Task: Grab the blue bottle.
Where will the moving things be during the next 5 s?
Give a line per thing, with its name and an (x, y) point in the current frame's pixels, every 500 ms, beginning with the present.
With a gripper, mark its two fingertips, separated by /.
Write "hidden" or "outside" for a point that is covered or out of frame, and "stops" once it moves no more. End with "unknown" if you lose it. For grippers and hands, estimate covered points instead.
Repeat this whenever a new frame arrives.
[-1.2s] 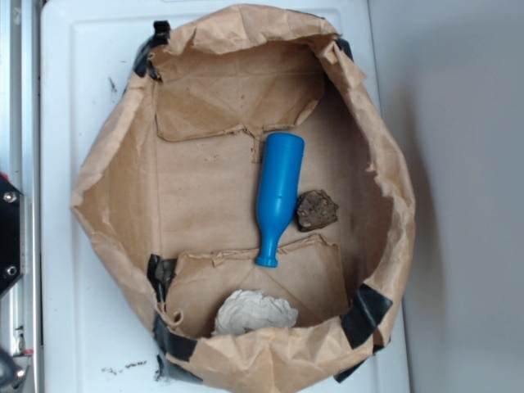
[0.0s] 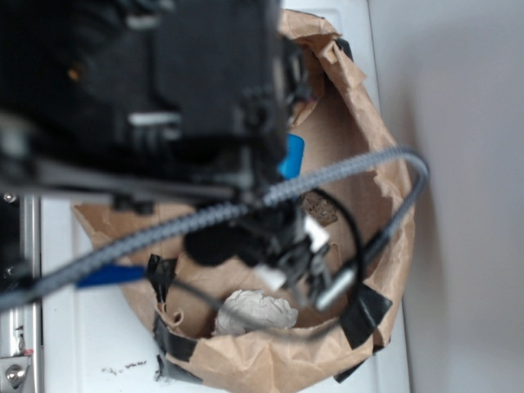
blue plastic bottle: (278, 196) (278, 196) (278, 196) (278, 196) (278, 192) (279, 179) (278, 185) (278, 201) (278, 201) (280, 202) (283, 203)
robot's right gripper: (186, 153)/(264, 241) (219, 143)/(295, 214) (244, 141)/(317, 194) (249, 122)/(315, 160) (256, 131)/(309, 162) (268, 117)/(316, 142) (266, 120)/(298, 136) (257, 127)/(283, 142) (274, 120)/(331, 156) (266, 164)/(326, 211) (283, 193)/(336, 244)

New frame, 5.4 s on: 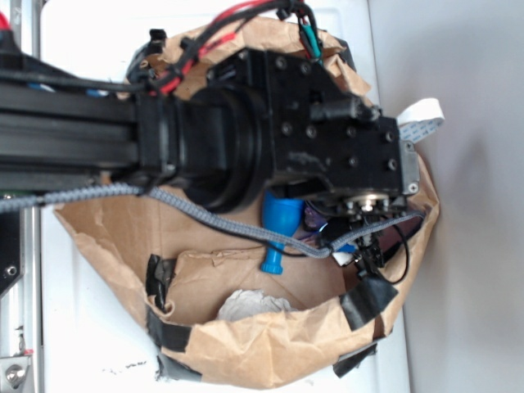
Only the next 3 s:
blue plastic bottle: (285, 203) (281, 202) (281, 202) (281, 202) (281, 202) (291, 202) (302, 205)
crumpled white paper: (255, 317) (255, 317) hidden (233, 322) stops
robot's right gripper: (289, 186)/(332, 245) (232, 240)/(273, 304) (211, 276)/(246, 346) (263, 241)/(306, 306) (252, 224)/(295, 286) (252, 219)/(291, 273) (266, 234)/(297, 276)

